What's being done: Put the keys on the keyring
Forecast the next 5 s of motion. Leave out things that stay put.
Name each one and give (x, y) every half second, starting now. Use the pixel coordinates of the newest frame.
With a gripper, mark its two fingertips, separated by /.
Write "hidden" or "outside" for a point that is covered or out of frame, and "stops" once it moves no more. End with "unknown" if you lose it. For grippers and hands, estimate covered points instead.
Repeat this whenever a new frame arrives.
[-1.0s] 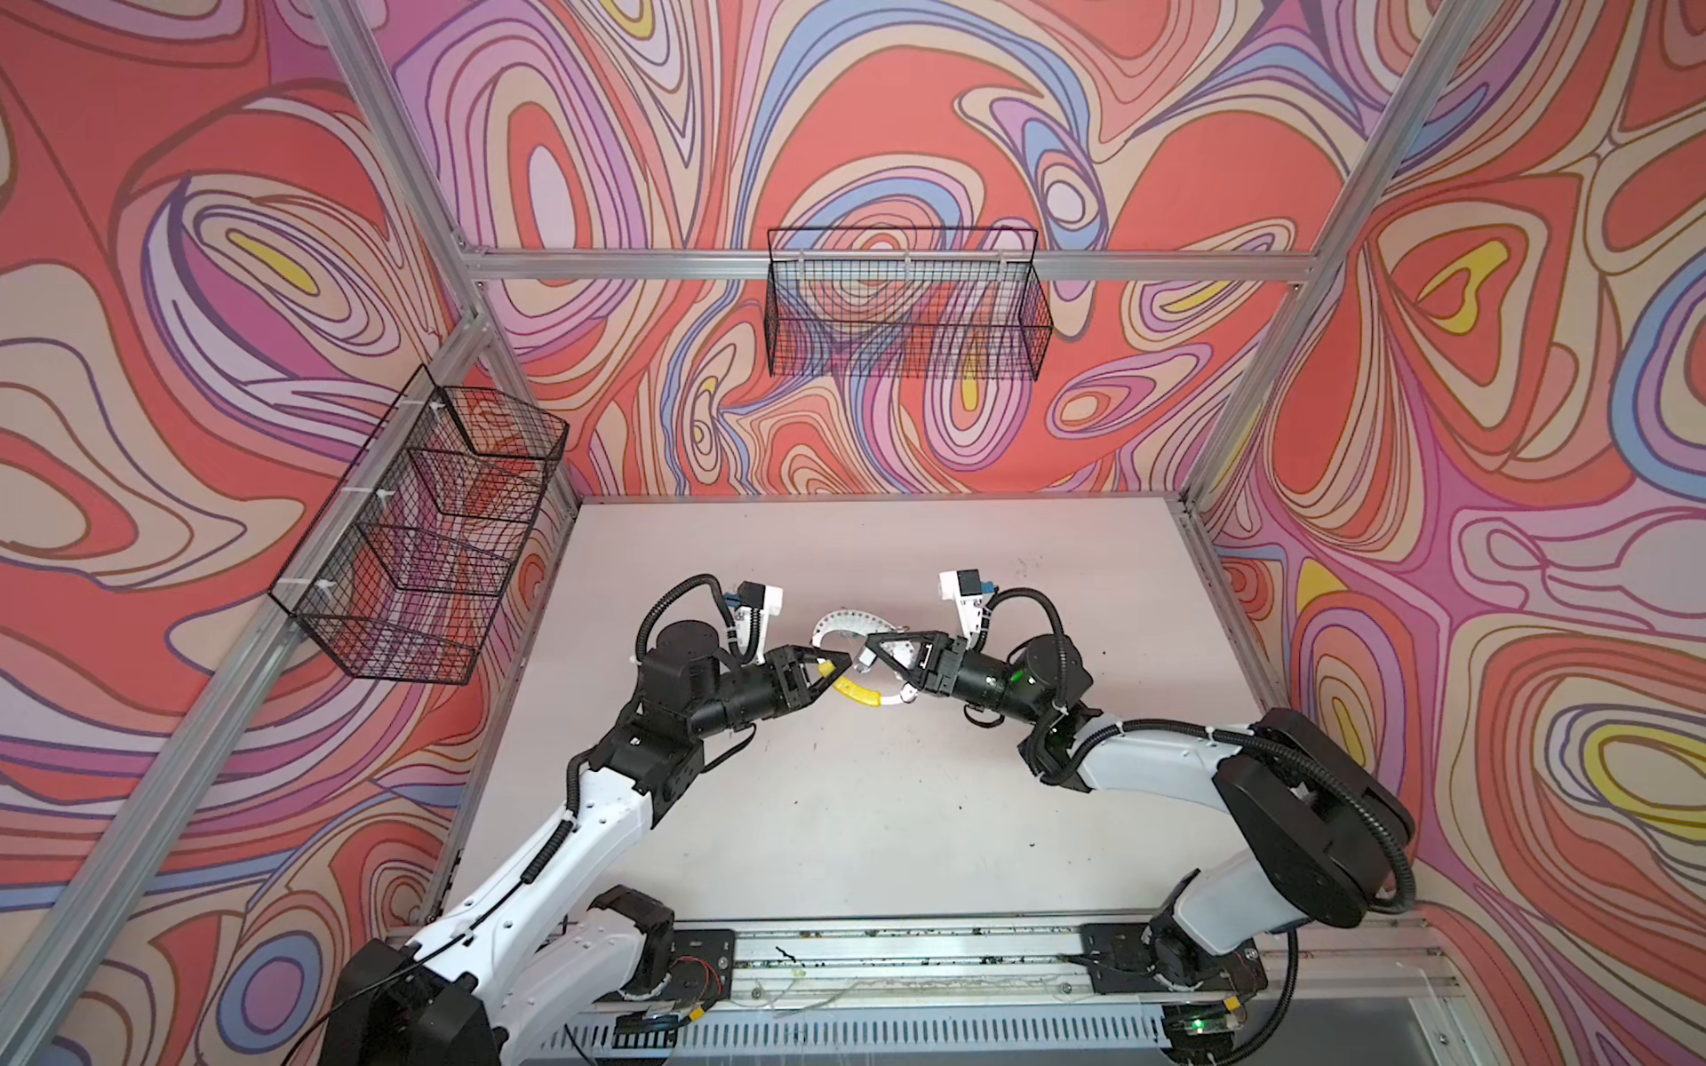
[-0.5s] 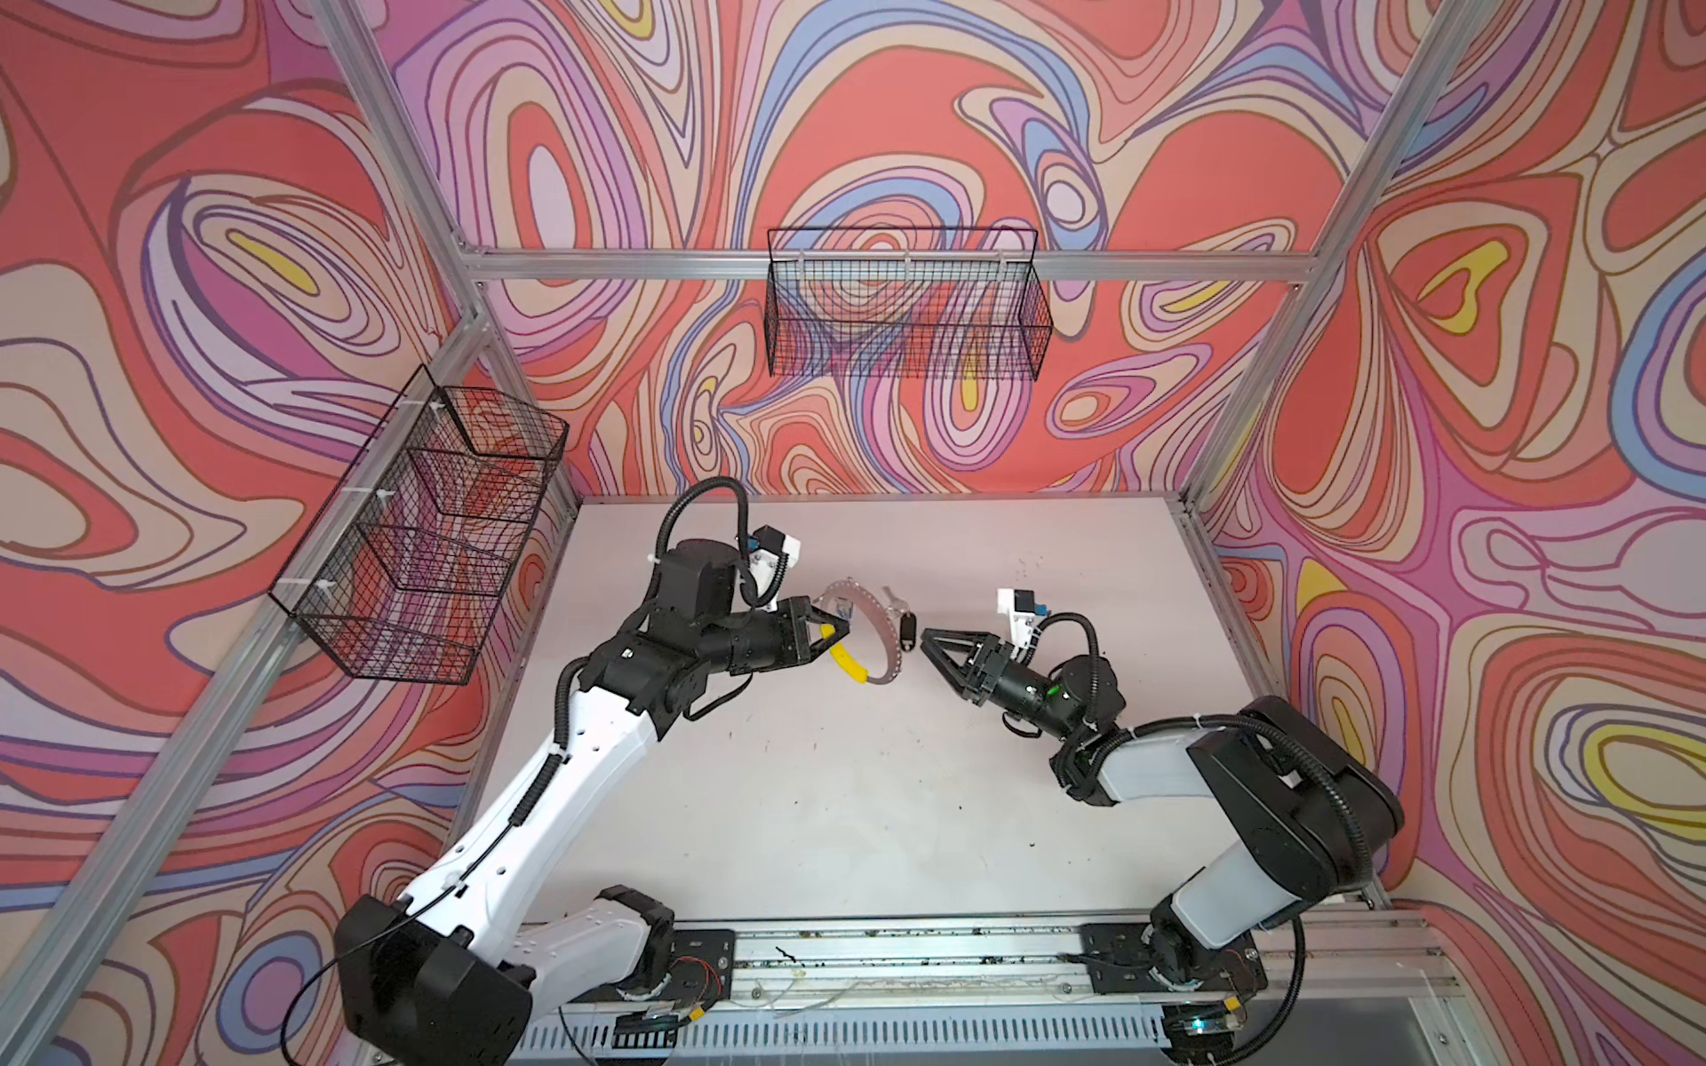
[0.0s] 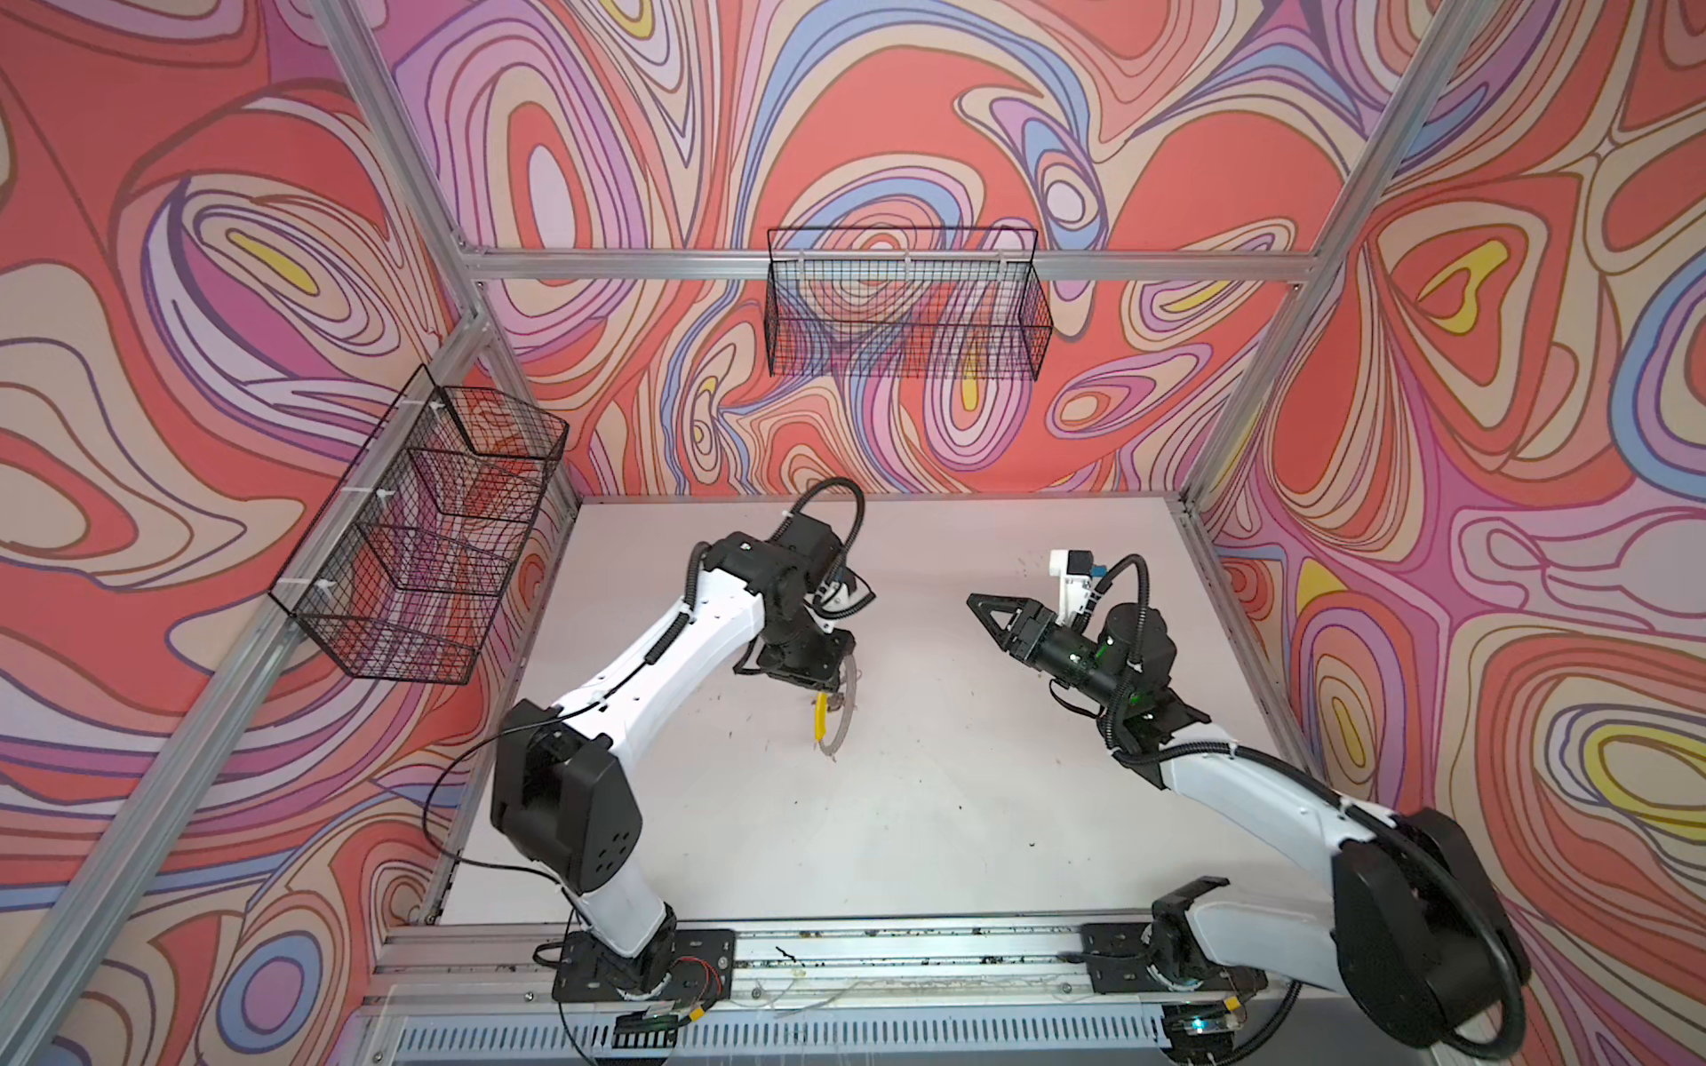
large metal keyring with yellow grip: (837, 706) (869, 776) (888, 789) (893, 766) (898, 744) (901, 720) stops
key with black tag: hidden hidden (890, 837) (890, 815) (890, 794) (885, 770) stops
key with blue tag: hidden hidden (909, 799) (914, 790) (920, 781) (922, 765) stops
robot's left gripper: (834, 688)/(836, 689) (882, 761)/(884, 762) (904, 780)/(905, 782) (903, 759)/(904, 761) (908, 737)/(908, 739) (915, 703)/(915, 711) (931, 656)/(931, 680) (800, 549)/(850, 579) (611, 662)/(683, 656) (640, 666)/(704, 662) (642, 645)/(706, 640)
robot's right gripper: (969, 600)/(980, 608) (1021, 621)/(1043, 629) (1060, 639)/(1088, 648) (1060, 648)/(1089, 656) (1061, 640)/(1088, 647) (1061, 637)/(1084, 643) (1058, 625)/(1085, 631) (1053, 536)/(1115, 553) (1097, 607)/(1165, 623) (1084, 631)/(1149, 644) (1083, 613)/(1145, 624)

